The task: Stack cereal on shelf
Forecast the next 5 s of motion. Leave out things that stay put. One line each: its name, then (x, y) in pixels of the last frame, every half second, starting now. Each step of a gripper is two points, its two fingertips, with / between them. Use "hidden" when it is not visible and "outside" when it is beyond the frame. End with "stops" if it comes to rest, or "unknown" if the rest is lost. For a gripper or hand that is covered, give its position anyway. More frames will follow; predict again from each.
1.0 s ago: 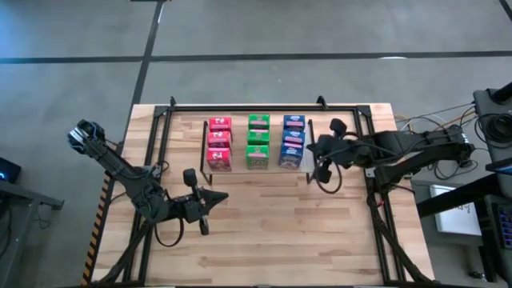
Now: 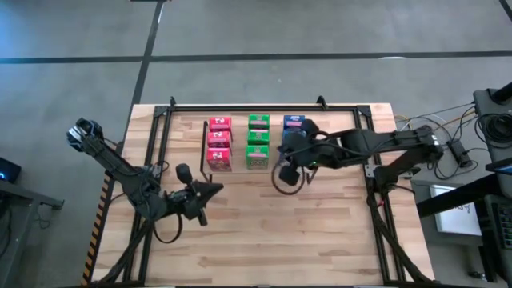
robot's left gripper: (223, 186)/(223, 186) (222, 184)/(222, 184) (222, 184)/(222, 184) (222, 184)/(222, 184) (222, 184)/(222, 184) (219, 187)/(219, 187) (205, 191)/(205, 191) (197, 181)/(197, 181) (187, 167)/(187, 167) (179, 157)/(179, 157) (182, 161)/(182, 161)
robot's right gripper: (278, 148)/(278, 148) (278, 145)/(278, 145) (276, 150)/(276, 150) (278, 151)/(278, 151) (279, 153)/(279, 153) (277, 152)/(277, 152) (280, 173)/(280, 173) (296, 174)/(296, 174) (313, 168)/(313, 168) (323, 165)/(323, 165) (331, 166)/(331, 166)

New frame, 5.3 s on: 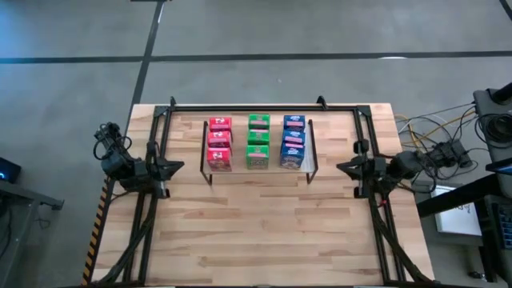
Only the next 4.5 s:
robot's left gripper: (183, 163)/(183, 163) (190, 172)/(190, 172) stops

